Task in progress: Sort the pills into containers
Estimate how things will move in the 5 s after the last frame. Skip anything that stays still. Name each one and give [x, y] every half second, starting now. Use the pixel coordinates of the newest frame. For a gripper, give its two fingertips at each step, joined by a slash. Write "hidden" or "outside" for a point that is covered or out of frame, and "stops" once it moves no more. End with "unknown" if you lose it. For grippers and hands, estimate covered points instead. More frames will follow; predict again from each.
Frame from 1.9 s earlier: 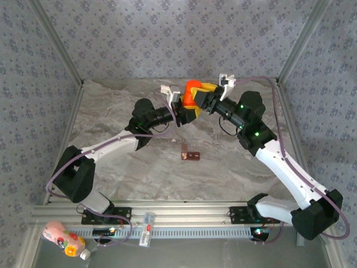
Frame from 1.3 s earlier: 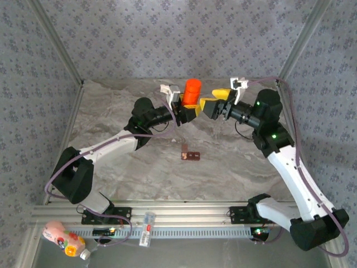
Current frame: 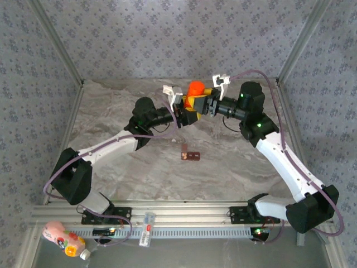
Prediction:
robot's left gripper: [199, 101]/[203, 109] [199, 102]/[203, 110] [197, 102]/[202, 114] [191, 98]/[194, 110] [198, 105]/[199, 115] [198, 106]/[199, 115] [199, 106]/[199, 114] [199, 103]/[200, 110] stops
robot's right gripper: [189, 98]/[195, 94] [190, 98]/[195, 94] [191, 98]/[195, 94] [191, 98]/[195, 94] [190, 100]/[195, 96] [190, 101]/[194, 96] [189, 101]/[193, 97] [199, 102]/[207, 95] [204, 87]/[216, 84] [191, 89]/[204, 84] [188, 92]/[199, 87]

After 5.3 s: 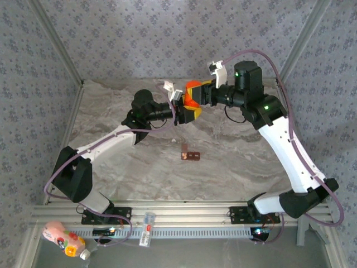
robot's right gripper: [190, 90]/[197, 87] [194, 89]/[199, 87] [195, 93]/[200, 90] [195, 93]/[200, 89] [196, 93]/[207, 87] [206, 87]/[217, 81] [198, 79]/[207, 78] [192, 84]/[200, 83] [193, 86]/[197, 85] [195, 92]/[201, 88] [193, 93]/[200, 88]

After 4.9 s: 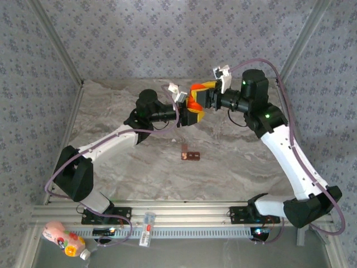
robot's right gripper: [193, 93]/[200, 88] [192, 92]/[200, 90] [192, 91]/[201, 90] [210, 89]/[224, 88] [205, 95]/[214, 90] [198, 95]/[204, 90] [196, 96]/[202, 91] [197, 94]/[201, 91] [200, 95]/[204, 92] [197, 94]/[206, 89] [189, 97]/[198, 91]

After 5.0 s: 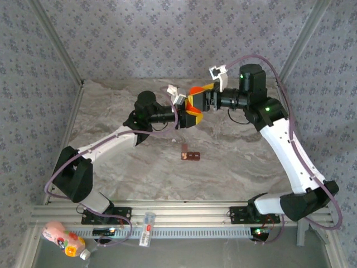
orange pill bottle: [194, 103] [194, 103] [196, 103] [195, 100] [193, 94] stops
robot's left gripper: [201, 108]/[203, 115] [201, 108]/[203, 116] [201, 107]/[203, 115] [200, 104]/[203, 112] [198, 98]/[203, 106] stops
robot's right gripper: [189, 97]/[198, 91] [193, 96]/[199, 92] [196, 95]/[201, 91] [192, 92]/[197, 88] [190, 85]/[197, 81] [191, 88]/[196, 84] [190, 88]/[197, 84] [200, 88]/[211, 83] [201, 83]/[210, 79] [196, 86]/[205, 81] [196, 88]/[204, 83]

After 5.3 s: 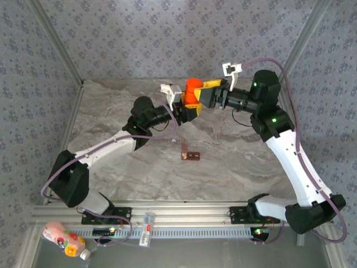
robot's right gripper: [195, 91]/[202, 86] [200, 90]/[208, 85] [199, 87]/[207, 83] [196, 88]/[202, 84] [196, 87]/[200, 84] [194, 87]/[201, 85] [203, 87]/[215, 85] [200, 88]/[206, 83] [194, 88]/[197, 84] stops

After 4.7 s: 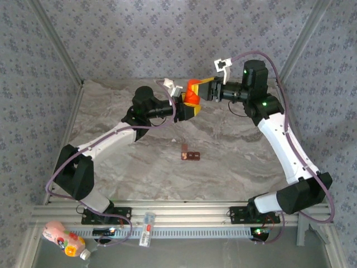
robot's left gripper: [198, 100]/[200, 107] [196, 98]/[201, 105] [194, 95]/[200, 101] [197, 100]/[200, 107] [199, 101]/[201, 108] [198, 99]/[202, 106] [197, 98]/[203, 104] [196, 94]/[203, 100] [191, 94]/[198, 100] [198, 102]/[201, 109] [199, 103]/[201, 110]
robot's right gripper: [193, 87]/[197, 85] [191, 87]/[198, 85] [203, 88]/[214, 83] [199, 88]/[205, 81] [193, 88]/[196, 83] [193, 86]/[197, 83] [191, 86]/[198, 83] [191, 84]/[202, 80] [202, 89]/[211, 81] [196, 88]/[201, 81] [192, 89]/[195, 85]

